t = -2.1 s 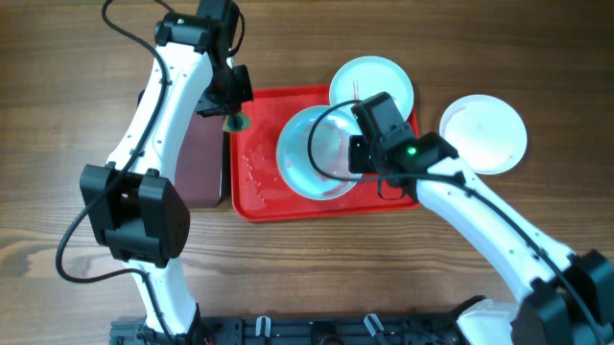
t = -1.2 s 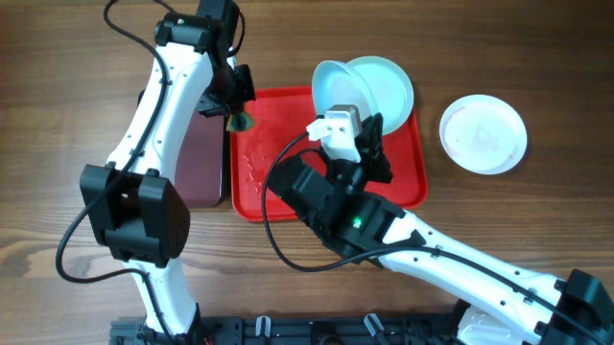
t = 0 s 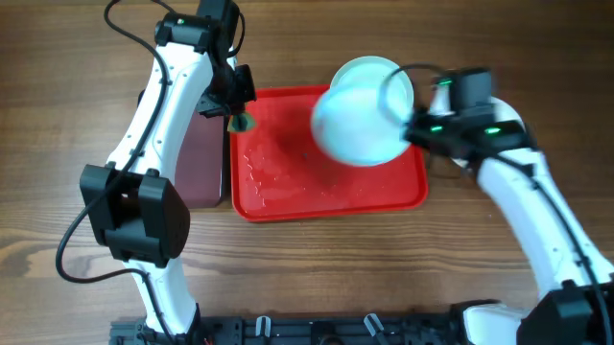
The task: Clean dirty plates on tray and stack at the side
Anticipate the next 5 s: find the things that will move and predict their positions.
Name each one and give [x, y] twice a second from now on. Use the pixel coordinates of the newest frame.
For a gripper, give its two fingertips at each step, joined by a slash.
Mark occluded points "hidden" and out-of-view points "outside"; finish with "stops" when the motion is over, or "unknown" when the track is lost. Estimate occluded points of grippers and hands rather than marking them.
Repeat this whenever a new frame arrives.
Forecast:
light blue plate: [361, 123] [468, 124] [477, 129] [484, 133] stops
pale green plate: [371, 96] [371, 96] [371, 96] [371, 96] [372, 98] [346, 136] [332, 155] [327, 149] [315, 143] [307, 140] [306, 140]
green sponge: [241, 120] [241, 120] [241, 120] [241, 120] [241, 120] [241, 120] [241, 120] [242, 119] [242, 119] [260, 129] [281, 148]
robot's left gripper: [239, 111]/[239, 110] [239, 111]/[239, 111] [239, 111]/[239, 111] [239, 111]/[239, 111] [240, 111]/[240, 111] [240, 111]/[240, 111] [240, 110]/[240, 110] [240, 109]/[240, 109] [240, 109]/[240, 109] [254, 107]/[254, 106] [280, 142]/[280, 142]
robot's right gripper: [410, 127]/[410, 127] [510, 144]/[510, 145] [503, 143]/[523, 163] [410, 93]/[429, 104] [391, 127]/[399, 132] [383, 161]/[383, 161] [350, 128]/[374, 125] [355, 129]/[363, 125] [358, 150]/[358, 150] [345, 150]/[345, 150] [344, 149]/[345, 149]

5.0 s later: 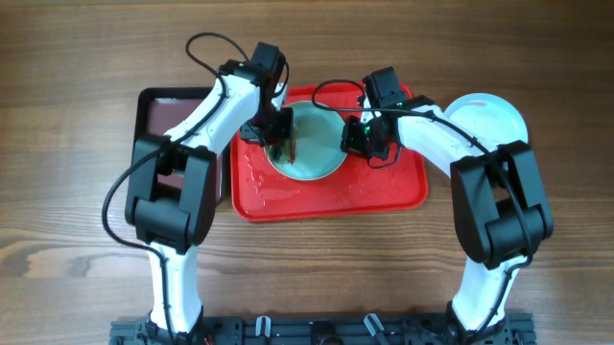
pale green plate: [306, 140] [306, 140] [306, 140] [305, 141] [303, 143] [301, 137] [292, 147] [294, 153] [297, 138] [294, 140] [293, 143]
green sponge: [281, 148] [298, 149] [311, 134] [307, 149] [304, 163] [321, 151] [273, 149] [277, 167] [319, 145] [280, 131] [261, 140]
robot's left gripper: [280, 142]/[280, 142] [303, 143]/[303, 143] [309, 125]/[309, 125] [278, 147]/[278, 147] [306, 159]/[306, 159] [327, 147]/[327, 147] [261, 137]/[261, 137] [280, 164]/[280, 164] [321, 140]/[321, 140] [275, 126]/[275, 126] [257, 134]/[257, 134]
robot's right gripper: [344, 149]/[345, 149] [345, 149]/[345, 149] [345, 148]/[345, 148] [342, 149]/[343, 149] [342, 149]/[342, 149] [337, 148]/[337, 149] [332, 151]/[332, 151] stops

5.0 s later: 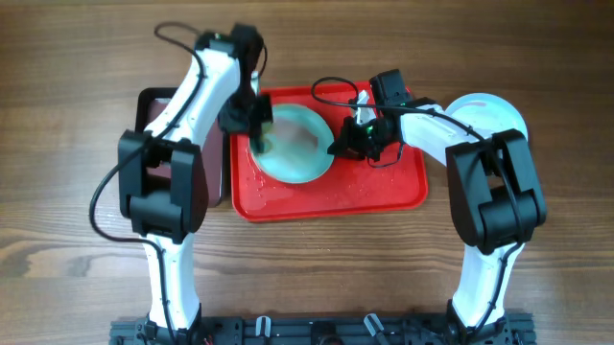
pale green plate: [293, 143] [316, 148] [350, 134] [376, 117] [379, 105] [383, 108] [414, 111] [443, 120] [472, 129] [484, 132] [484, 132]
green sponge: [261, 140] [245, 100] [266, 114] [279, 123] [279, 123] [279, 122] [278, 122] [273, 122] [267, 122] [221, 126] [198, 146]
robot's left gripper: [257, 134]/[257, 134] [244, 91]/[244, 91] [277, 113]/[277, 113] [278, 116]/[278, 116] [278, 116]/[278, 116] [278, 116]/[278, 116] [279, 114]/[279, 114] [280, 114]/[280, 114] [281, 115]/[281, 115] [192, 111]/[192, 111] [202, 137]/[202, 137]
robot's right gripper: [331, 152]/[331, 152] [358, 156]/[358, 156] [412, 131]/[412, 131] [412, 119]/[412, 119] [414, 109]/[415, 109] [382, 134]/[382, 134] [486, 122]/[486, 122] [511, 148]/[511, 149] [513, 152]/[524, 163] [457, 101]/[485, 114] [416, 112]/[445, 121]

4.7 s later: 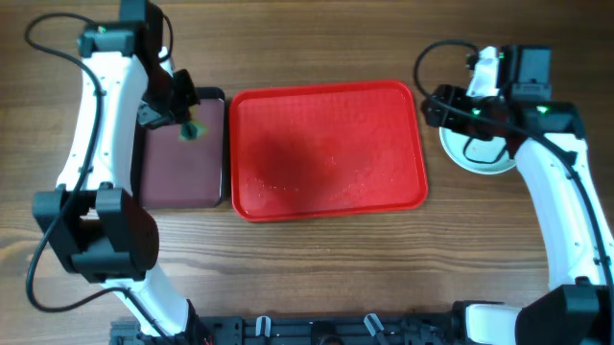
green sponge: [192, 128] [202, 158] [201, 146] stops
robot's left gripper: [189, 121]/[189, 121] [192, 151]/[215, 141] [148, 100]/[195, 78] [135, 109]/[186, 86] [135, 110]/[186, 86] [135, 110]/[186, 86] [135, 110]/[186, 86] [135, 110]/[186, 86] [131, 103]/[183, 81] [156, 159]/[208, 158] [158, 176]/[210, 178]
robot's right gripper: [421, 107]/[450, 115] [416, 112]/[446, 121] [417, 112]/[444, 121] [453, 112]/[508, 117] [457, 138]/[513, 142] [445, 151]/[502, 141] [430, 174]/[480, 167] [428, 178]/[477, 173] stops

